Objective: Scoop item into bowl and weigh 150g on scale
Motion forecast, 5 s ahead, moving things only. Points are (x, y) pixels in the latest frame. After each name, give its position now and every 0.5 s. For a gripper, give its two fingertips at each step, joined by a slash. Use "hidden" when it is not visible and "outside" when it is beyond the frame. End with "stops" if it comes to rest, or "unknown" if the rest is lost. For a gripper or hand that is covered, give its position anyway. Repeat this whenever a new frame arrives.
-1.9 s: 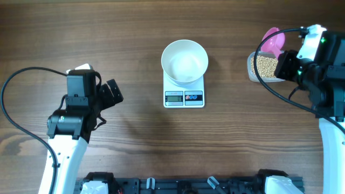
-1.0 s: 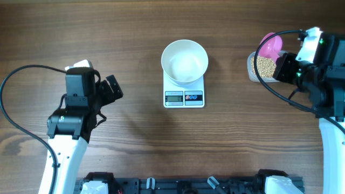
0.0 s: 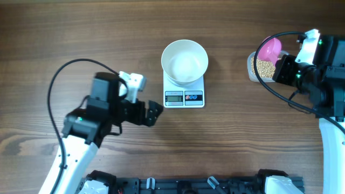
pink measuring scoop: (271, 51) (271, 51) (271, 51) (271, 51) (270, 52) (270, 53) (270, 54) (269, 58) (267, 67) (268, 71) (270, 64)
robot's left gripper: (139, 102)/(162, 109) (143, 96)/(169, 102) (150, 97)/(175, 104) (153, 91)/(178, 100) stops
robot's right gripper: (278, 63)/(278, 63) (278, 63)/(278, 63) (278, 63)/(278, 63) (278, 63)/(278, 63) (278, 63)/(278, 63) (278, 64)/(278, 64) (278, 64)/(278, 65) (276, 71)/(277, 71) (275, 78)/(275, 78) (275, 80)/(275, 80) (276, 74)/(276, 74)

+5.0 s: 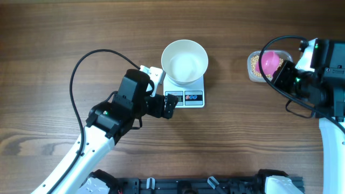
pink measuring scoop: (270, 64) (271, 53) (272, 48) (274, 53) (276, 58) (282, 60) (278, 61) (273, 63) stops
robot's right gripper: (276, 74)/(276, 74) (279, 65)/(279, 65) (280, 61)/(281, 61) (295, 60)/(295, 60) (286, 62)/(286, 62) (288, 64)/(288, 64) (284, 64)/(285, 64) (276, 69)/(276, 69) (273, 70)/(273, 70) (278, 71)/(279, 71) (277, 71)/(278, 71)

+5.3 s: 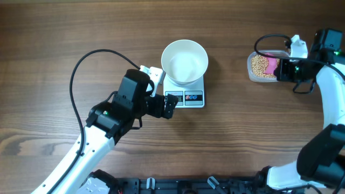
pink measuring scoop: (271, 65) (268, 65) (271, 65) (271, 66) (271, 66) (272, 67) (275, 68) (280, 65) (277, 61) (271, 58) (238, 55)
robot's right gripper: (275, 72)/(276, 73) (272, 72)/(272, 72) (280, 74)/(280, 74) (275, 79)/(275, 80) (274, 80)/(274, 81) (272, 80)/(273, 80) (280, 80)/(280, 80) (287, 78)/(287, 79) (285, 76)/(285, 76) (279, 73)/(279, 74) (252, 69)/(252, 69)

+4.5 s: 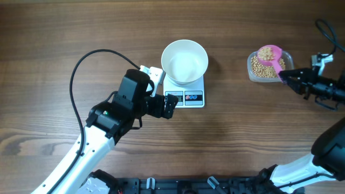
pink measuring scoop: (271, 58) (238, 55) (216, 54) (199, 54) (191, 58) (192, 57) (193, 54) (193, 52) (191, 50) (189, 51) (187, 51)
robot's right gripper: (279, 73)/(279, 74) (252, 69)/(252, 69) (227, 72)/(227, 72) (211, 66)/(211, 66) (206, 68)/(206, 68) (204, 63)/(205, 63) (204, 56)/(204, 56) (202, 54)/(203, 54) (199, 54)/(199, 54) (199, 53)/(199, 53) (196, 54)/(196, 54)

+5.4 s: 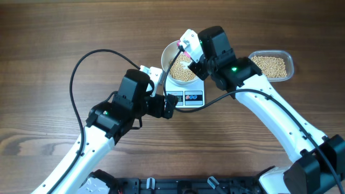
pink measuring scoop: (186, 52) (184, 53) (185, 54) (197, 54) (238, 44) (269, 55) (273, 59) (272, 62) stops
robot's right gripper: (196, 54)/(196, 54) (195, 54)/(195, 54) (194, 54)/(195, 54) (200, 58)/(200, 58) (249, 52)/(249, 52) (284, 58)/(284, 58) (276, 64)/(276, 64) (274, 67)/(276, 67) (274, 69)/(276, 69) stops

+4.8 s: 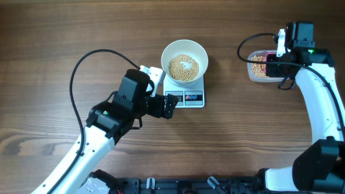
pink measuring scoop: (271, 63) (271, 64) (271, 64) (273, 63) (277, 61) (281, 58) (282, 60) (277, 63) (268, 65) (267, 65) (265, 67)
robot's right gripper: (275, 68)/(279, 68) (275, 70)/(278, 70) (275, 70)/(278, 70) (276, 70)/(277, 70) (278, 70)/(278, 70) (285, 66)/(285, 66) (286, 68)/(286, 68) (278, 72)/(278, 72) (267, 74)/(268, 74) (264, 74)/(264, 74) (267, 74)/(267, 74)

